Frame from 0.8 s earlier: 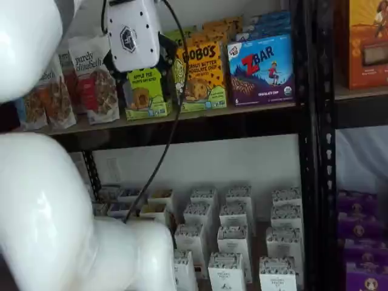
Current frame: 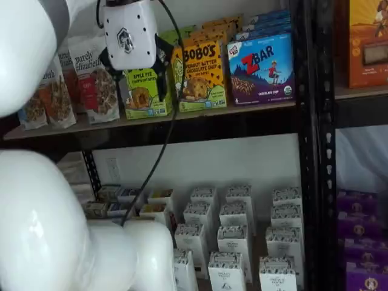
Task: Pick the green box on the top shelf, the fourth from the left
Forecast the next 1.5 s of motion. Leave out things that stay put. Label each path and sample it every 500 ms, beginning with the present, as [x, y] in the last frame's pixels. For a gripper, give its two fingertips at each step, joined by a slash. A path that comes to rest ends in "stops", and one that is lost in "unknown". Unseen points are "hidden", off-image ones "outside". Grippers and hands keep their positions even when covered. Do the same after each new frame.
white gripper with black fingers: [121, 106]/[162, 101] [120, 101]/[157, 98] [121, 95]/[155, 92] [121, 85]/[153, 82]

